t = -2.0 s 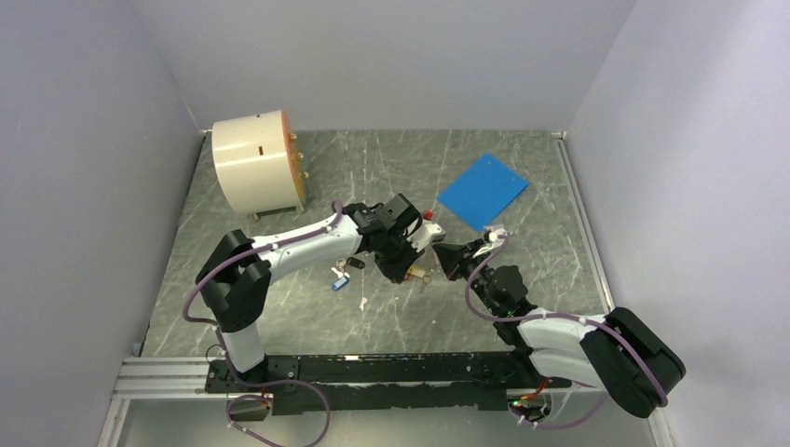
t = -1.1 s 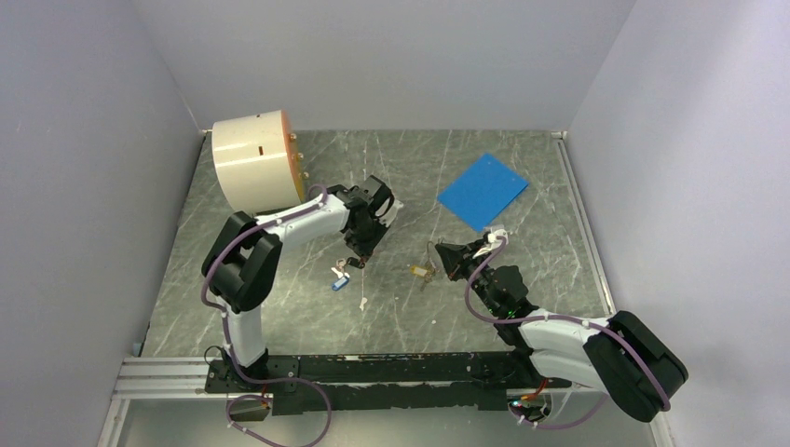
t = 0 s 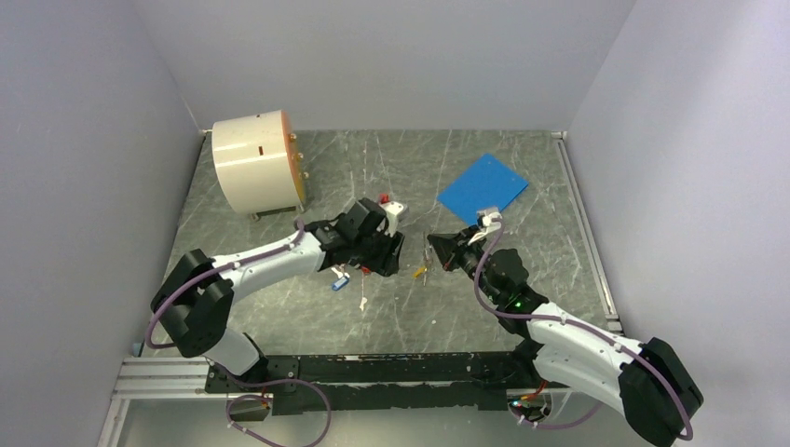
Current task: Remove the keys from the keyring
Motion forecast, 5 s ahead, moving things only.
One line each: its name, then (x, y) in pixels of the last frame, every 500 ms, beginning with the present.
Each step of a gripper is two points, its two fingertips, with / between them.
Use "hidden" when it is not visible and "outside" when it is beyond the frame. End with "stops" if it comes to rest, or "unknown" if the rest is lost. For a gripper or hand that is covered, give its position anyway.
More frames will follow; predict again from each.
metal keyring with keys: (427, 257) (418, 255) (420, 252) (421, 251) (423, 250) (424, 249) (432, 252) (409, 255) (403, 260) (398, 277) (406, 269)
key with yellow tag: (421, 273) (413, 269) (413, 270) (416, 271) (419, 269) (418, 268) (412, 259) hidden hidden (397, 258) (400, 257)
robot's left gripper: (383, 260)/(397, 269) (399, 261)/(413, 271) (396, 266)/(409, 278) (407, 261)/(418, 275) (417, 260)/(425, 272) (423, 267)/(425, 269) (417, 261)/(417, 261) (404, 253)/(404, 253) (402, 239)/(402, 239) (393, 247)/(393, 247) (397, 253)/(397, 253)
robot's right gripper: (429, 235)/(430, 234) (424, 233)/(424, 233) (427, 232)/(427, 232) (428, 230)/(428, 229) (428, 230)/(429, 229) (430, 229)/(430, 229) (444, 233)/(444, 233) (445, 253)/(455, 251) (431, 263)/(448, 252) (423, 268)/(438, 252) (408, 282)/(416, 262)

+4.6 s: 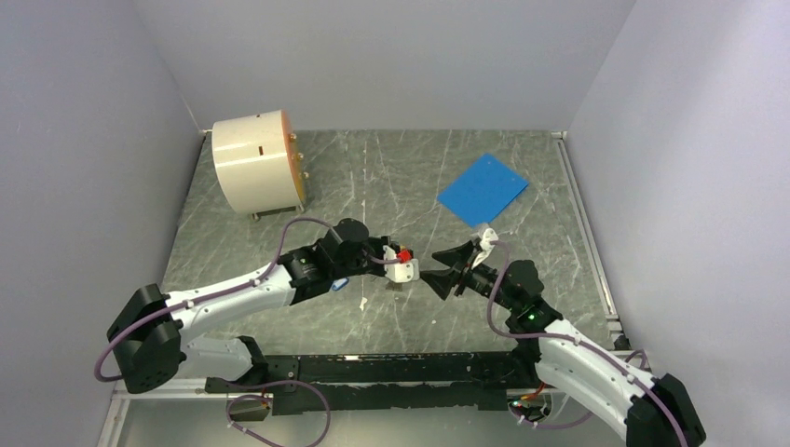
metal keyring with keys: (396, 282) (406, 269) (401, 273) (401, 273) (401, 273) (401, 274) (400, 276) (404, 281) (411, 275) stops
key with yellow tag: (397, 258) (400, 258) (401, 264) (402, 264) (402, 263) (402, 263) (401, 264) hidden hidden hidden (411, 273)
robot's left gripper: (396, 245)/(396, 245) (399, 255)/(399, 255) (401, 261)/(401, 261) (401, 258)/(401, 258) (401, 258)/(401, 258) (402, 258)/(402, 258) (397, 261)/(397, 261) (397, 274)/(397, 274) (405, 270)/(407, 272) (399, 270)/(405, 278) (403, 266)/(411, 276)
robot's right gripper: (418, 272)/(431, 255) (406, 280)/(414, 260) (401, 285)/(406, 262) (401, 288)/(403, 270) (401, 289)/(402, 275) (402, 277)/(402, 277) (402, 273)/(402, 272) (406, 267)/(407, 266) (415, 262)/(415, 261) (414, 265)/(415, 265) (414, 269)/(415, 268)

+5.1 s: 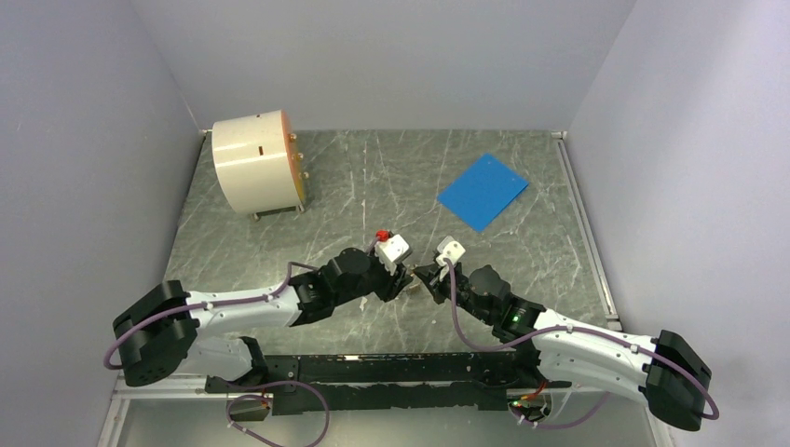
metal keyring with keys: (413, 279) (413, 282) (411, 282) (412, 284) (411, 285) (410, 279) (412, 286) (410, 302) stops
key with yellow tag: (411, 273) (411, 274) (410, 273) (410, 274) (410, 273) (409, 272) (411, 281) (412, 296) (413, 303) (414, 306) (411, 294)
robot's left gripper: (404, 268)/(412, 278) (409, 273)/(414, 280) (407, 272)/(413, 283) (410, 263)/(417, 277) (416, 272)/(416, 274) (412, 272)/(412, 273) (412, 285)/(412, 286) (415, 299)/(415, 300) (415, 304)/(415, 305) (414, 305)/(414, 306) (408, 280)/(408, 295)
robot's right gripper: (415, 269)/(415, 268) (415, 269)/(415, 269) (415, 268)/(415, 268) (413, 271)/(413, 270) (411, 270)/(412, 270) (408, 275)/(416, 265) (413, 291)/(418, 274) (411, 307)/(410, 287) (410, 306)/(409, 291) (409, 297)/(409, 296) (411, 288)/(411, 287)

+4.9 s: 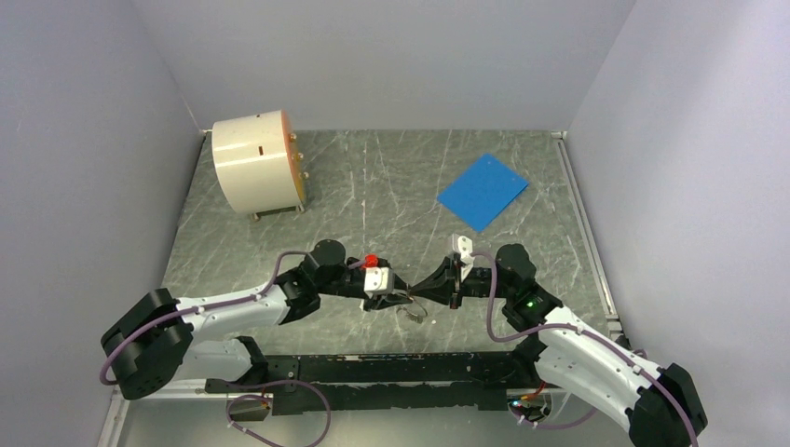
metal keyring with keys: (412, 309) (411, 302) (409, 300) (410, 304) (412, 306) (411, 305) (406, 305) (407, 304) (405, 303) (399, 299) (398, 301)
robot's left gripper: (413, 290)/(412, 300) (401, 266)/(405, 281) (399, 264)/(406, 275) (399, 279)/(406, 285) (403, 282)/(409, 287) (408, 283)/(408, 283) (404, 284)/(404, 284) (401, 280)/(401, 280) (401, 276)/(401, 276) stops
robot's right gripper: (410, 291)/(410, 290) (411, 285)/(412, 284) (412, 283)/(412, 283) (413, 282)/(413, 282) (411, 282)/(411, 282) (411, 281)/(411, 281) (412, 277)/(418, 267) (411, 278)/(419, 267) (412, 288)/(420, 277) (404, 301)/(415, 282) (398, 292)/(404, 279)

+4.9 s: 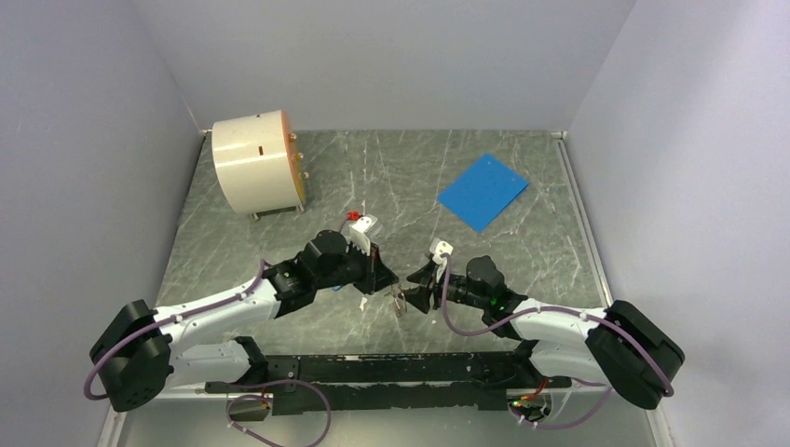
metal keyring with keys: (399, 303) (396, 291) (396, 288) (392, 282) (389, 287) stops
key with yellow tag: (399, 290) (390, 285) (395, 278) stops
robot's left gripper: (397, 277)/(397, 277) (390, 269)/(390, 269) (386, 269)/(386, 269) (382, 273)/(382, 273) (377, 264)/(377, 264) (373, 267)/(378, 268) (375, 273)/(381, 275) (382, 270)/(388, 274) (383, 272)/(390, 279) (388, 275)/(392, 280) (391, 280)/(391, 280)
robot's right gripper: (398, 294)/(406, 278) (397, 281)/(397, 281) (399, 273)/(400, 272) (396, 265)/(396, 264) (395, 271)/(395, 270) stops

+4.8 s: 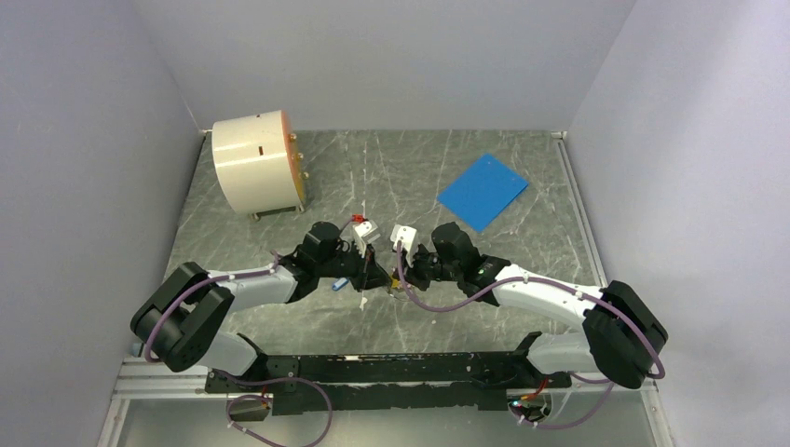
metal keyring with keys: (394, 290) (396, 284) (397, 283) (398, 284) (399, 285) (410, 284) (418, 284) stops
key with yellow tag: (396, 283) (392, 270) (391, 269) (391, 271) (390, 274) (390, 296) (391, 301) (394, 303) (398, 301) (398, 295) (395, 288)
robot's left gripper: (391, 281)/(391, 281) (389, 268)/(389, 268) (388, 262)/(388, 262) (388, 258)/(389, 258) (375, 258)/(382, 261) (369, 259)/(377, 266) (380, 272)/(388, 280) (399, 284)/(405, 293) (402, 289)/(406, 296) (408, 289)/(408, 289) (398, 270)/(398, 270)
robot's right gripper: (393, 275)/(393, 275) (397, 272)/(404, 262) (391, 275)/(399, 268) (388, 276)/(389, 274) (392, 274)/(393, 273) (403, 273)/(404, 272) (417, 272)/(417, 271) (417, 271)/(417, 271) (417, 269)/(417, 268) (418, 268)/(418, 267) (422, 273)/(422, 272)

